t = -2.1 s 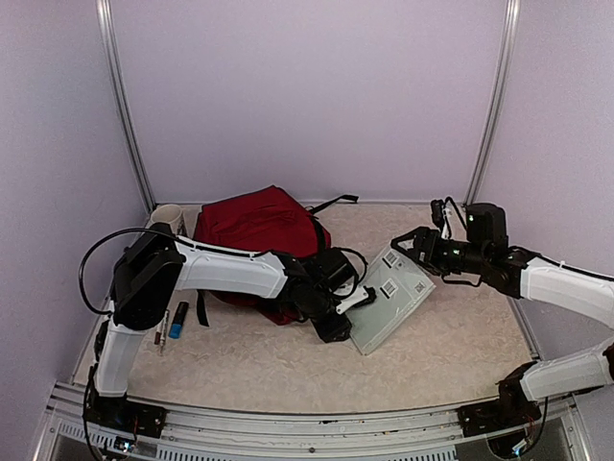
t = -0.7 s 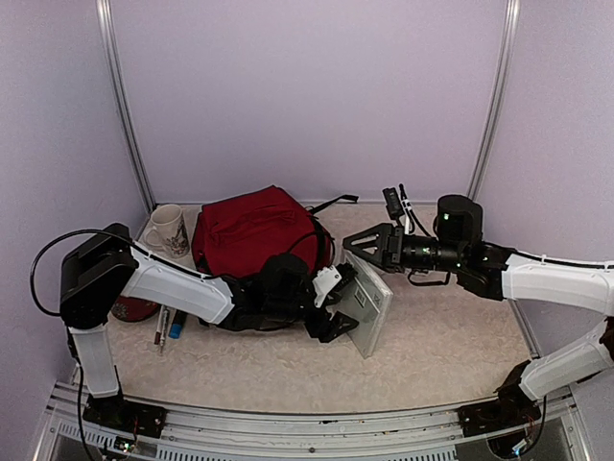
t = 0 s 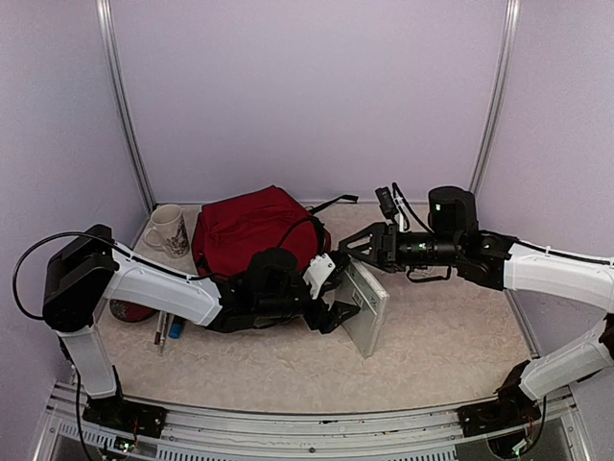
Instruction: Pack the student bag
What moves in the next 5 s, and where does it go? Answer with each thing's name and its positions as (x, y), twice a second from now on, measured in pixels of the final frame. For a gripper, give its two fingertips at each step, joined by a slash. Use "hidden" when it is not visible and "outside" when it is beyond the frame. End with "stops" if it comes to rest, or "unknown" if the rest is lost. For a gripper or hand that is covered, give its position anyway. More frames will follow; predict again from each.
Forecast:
pale grey-green book: (362, 303) (365, 303) (362, 304) (360, 304) (359, 302) (364, 302) (375, 303) (385, 303) (395, 299) (395, 296) (396, 293)
robot's left gripper: (340, 285)/(358, 310) (341, 282)/(359, 308) (335, 273)/(354, 298) (328, 258)/(348, 282) (327, 261)/(346, 286) (323, 257)/(343, 281) (291, 248)/(314, 272) (271, 262)/(287, 299) (259, 263)/(266, 297) (256, 268)/(256, 269) (248, 248)/(257, 266)
robot's right gripper: (340, 248)/(352, 256) (346, 247)/(361, 255) (341, 250)/(356, 257) (341, 250)/(358, 256) (347, 256)/(372, 260) (344, 281)/(371, 278) (358, 285)/(364, 283) (394, 283)/(400, 282) (401, 280)/(407, 280) (402, 276)/(407, 276) (404, 273)/(409, 273)

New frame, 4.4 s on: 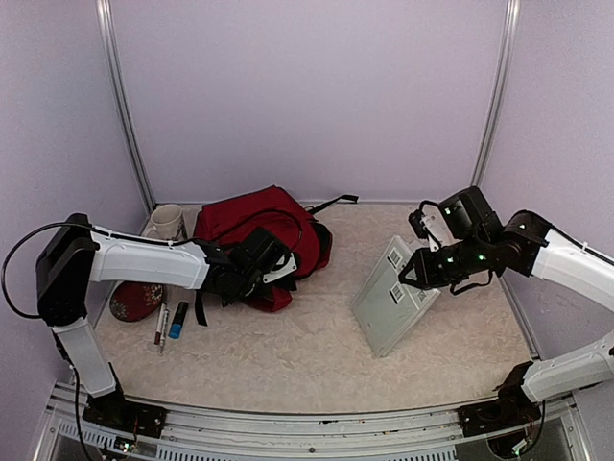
pale grey-green book: (394, 297) (396, 294) (398, 291) (397, 293) (373, 287) (343, 280) (324, 275) (305, 270) (285, 266) stops
red backpack: (263, 246) (263, 246) (264, 246) (264, 248) (268, 253) (272, 259) (275, 264) (277, 269) stops
robot's left gripper: (256, 269)/(256, 269) (248, 249)/(256, 267) (241, 239)/(256, 268) (234, 238)/(248, 262) (258, 237)/(259, 238) (291, 223)/(291, 223) (314, 229)/(314, 230) (296, 220)/(296, 220) (295, 222)/(295, 222) stops
robot's right gripper: (401, 277)/(407, 276) (404, 274)/(409, 273) (406, 271)/(411, 271) (406, 271)/(411, 271) (393, 273)/(397, 274) (363, 243)/(366, 246) (348, 235)/(351, 238) (310, 264)/(326, 272) (290, 274)/(305, 278) (301, 256)/(333, 261) (374, 255)/(407, 263)

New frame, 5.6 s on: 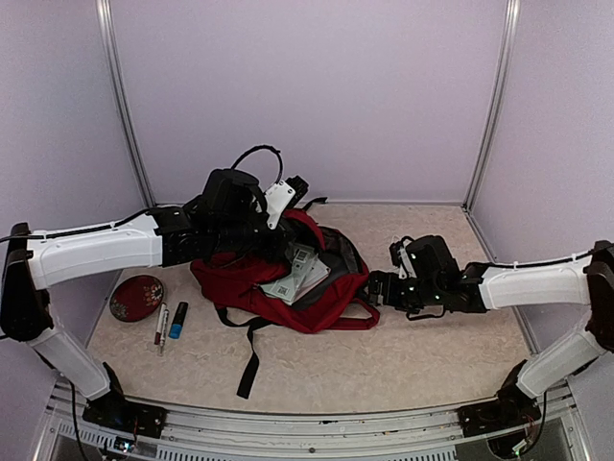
red backpack: (280, 273) (284, 275) (291, 273) (298, 271) (300, 271) (311, 273) (316, 277) (316, 279) (315, 278) stops
robot's left gripper: (299, 232)/(299, 232) (316, 251)/(317, 251) (329, 241)/(352, 268) (233, 265)/(263, 271) (210, 274)/(241, 273) (238, 287)/(260, 289) (270, 309)/(271, 310) (275, 312)/(276, 312) (276, 313)/(276, 313) (270, 309)/(271, 309) (259, 292)/(259, 292)
robot's right gripper: (357, 290)/(387, 299) (361, 292)/(361, 292) (395, 250)/(409, 254) (351, 290)/(369, 289) (289, 322)/(307, 320) (296, 316)/(313, 316) (330, 319)/(346, 322) (344, 318)/(359, 320) (342, 309)/(348, 310) (363, 305)/(363, 305) (393, 288)/(393, 288)

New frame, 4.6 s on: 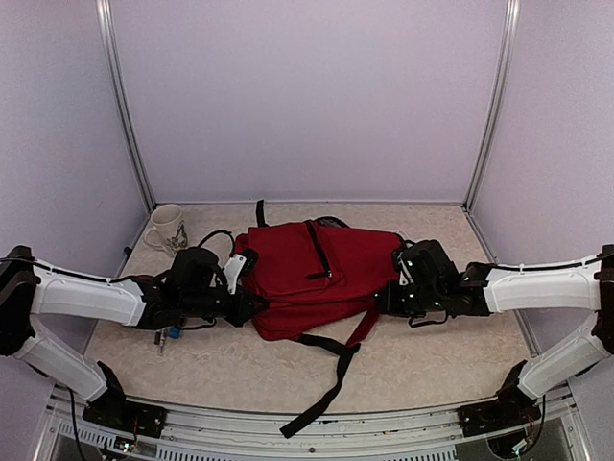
red backpack: (313, 276) (311, 275) (309, 274) (308, 275) (306, 276) (302, 274) (301, 274) (299, 278) (297, 280) (295, 283) (293, 286)
robot's left gripper: (265, 303)/(266, 303) (256, 290)/(256, 290) (258, 296)/(259, 297) (264, 304)/(264, 304) (255, 298)/(256, 299) (239, 281)/(239, 282) (235, 274)/(235, 275) (244, 254)/(264, 274) (323, 316)/(327, 338) (340, 299)/(341, 307) (338, 298)/(340, 304)
robot's right gripper: (379, 302)/(379, 302) (390, 289)/(390, 289) (371, 310)/(371, 310) (344, 313)/(344, 313) (389, 291)/(389, 291) (389, 282)/(389, 282) (387, 273)/(387, 273) (358, 301)/(359, 301) (357, 287)/(357, 287) (348, 298)/(348, 298) (349, 299)/(349, 299)

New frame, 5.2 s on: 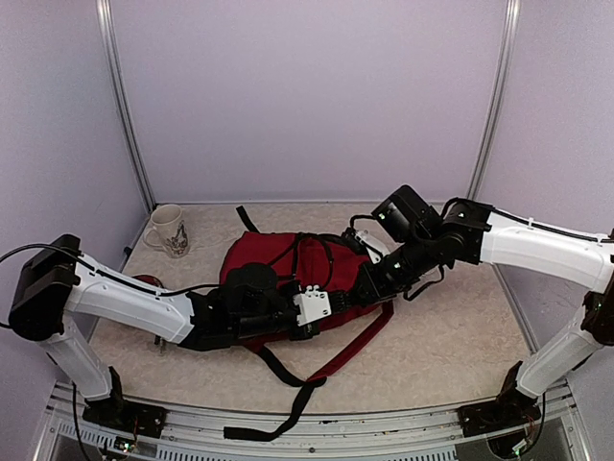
red backpack: (293, 286) (293, 288) (294, 289) (299, 286) (304, 284) (308, 282) (304, 285) stops
robot's left gripper: (338, 303)/(338, 303) (327, 316)/(327, 317) (262, 245)/(279, 268) (267, 277)/(287, 306) (211, 278)/(239, 290) (261, 297)/(281, 324) (273, 316)/(277, 322) (265, 316)/(266, 316) (256, 304)/(256, 304) (238, 293)/(238, 293) (225, 289)/(225, 289)
robot's right gripper: (350, 300)/(350, 300) (324, 314)/(325, 314) (342, 317)/(342, 317) (347, 324)/(347, 324) (375, 308)/(375, 308) (391, 278)/(391, 278) (373, 297)/(373, 297) (362, 303)/(362, 303) (364, 302)/(364, 302) (381, 296)/(381, 296) (406, 287)/(406, 286)

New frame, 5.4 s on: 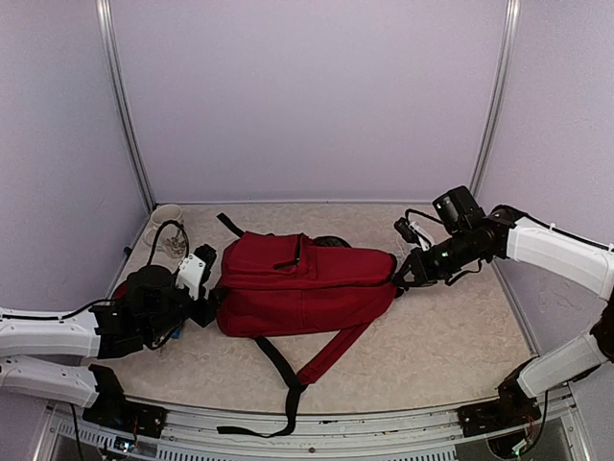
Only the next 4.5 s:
red backpack: (301, 285) (294, 290) (291, 294) (290, 295) (291, 294) (292, 296) (296, 294) (300, 293) stops
robot's left gripper: (211, 275)/(230, 288) (297, 282)/(305, 301) (335, 328)/(337, 342) (328, 316)/(332, 330) (328, 312)/(332, 326) (336, 326)/(336, 326) (324, 312)/(326, 319) (356, 303)/(360, 324) (352, 306)/(354, 324) (354, 307)/(354, 307)
robot's right gripper: (393, 283)/(393, 283) (354, 293)/(354, 293) (350, 297)/(350, 297) (352, 295)/(352, 295) (356, 292)/(356, 292) (363, 289)/(363, 289) (390, 293)/(390, 293) (387, 294)/(387, 294) (386, 294)/(386, 294) (398, 291)/(398, 291)

